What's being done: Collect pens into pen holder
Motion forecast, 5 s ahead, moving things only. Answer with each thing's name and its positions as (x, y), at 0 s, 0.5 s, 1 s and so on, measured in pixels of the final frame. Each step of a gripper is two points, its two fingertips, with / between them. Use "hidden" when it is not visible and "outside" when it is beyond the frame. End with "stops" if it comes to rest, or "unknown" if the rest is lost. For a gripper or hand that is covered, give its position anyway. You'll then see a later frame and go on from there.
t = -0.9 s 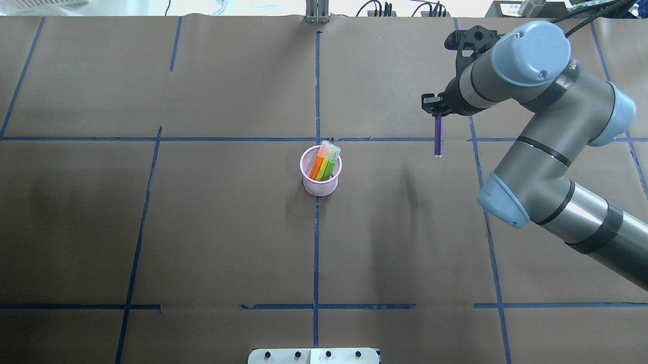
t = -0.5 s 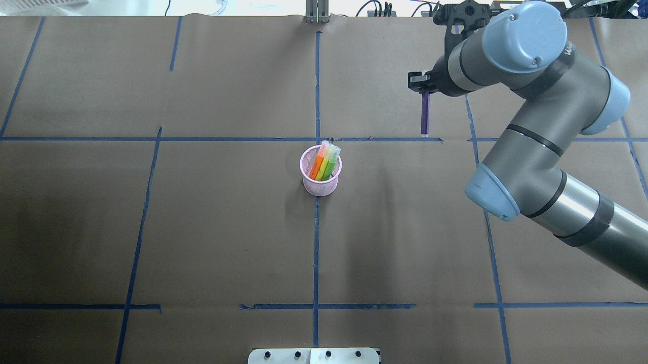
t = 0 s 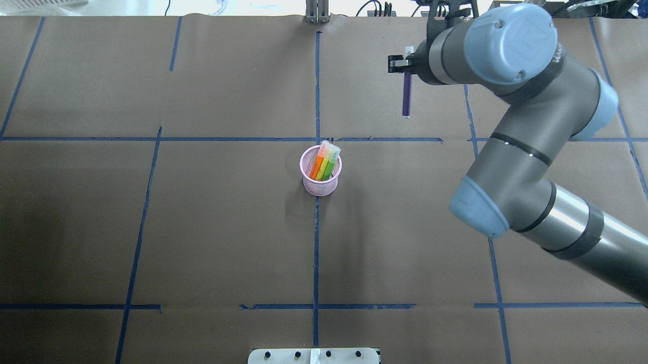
purple pen: (407, 82) (346, 95) (325, 108) (311, 125) (313, 146) hidden hidden (312, 161) stops
robot's right gripper: (388, 67)/(396, 66) (340, 79)/(349, 78) (307, 95)/(315, 94) (309, 114)/(316, 113) (310, 136)/(318, 135) (301, 143)/(320, 139) (291, 133)/(333, 127) (345, 92)/(388, 91) (471, 68)/(511, 64) (587, 65)/(623, 54) outside

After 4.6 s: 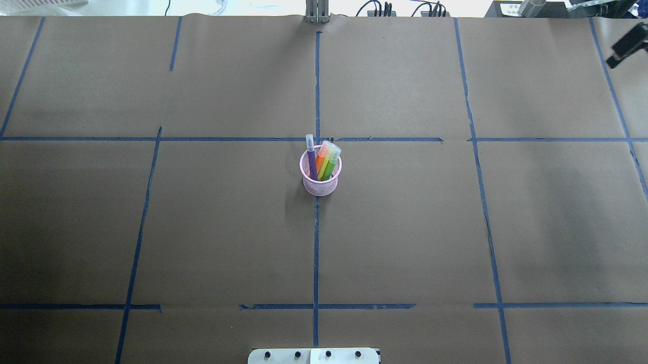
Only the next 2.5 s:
robot's right gripper: (609, 67)/(644, 54) outside outside outside outside outside

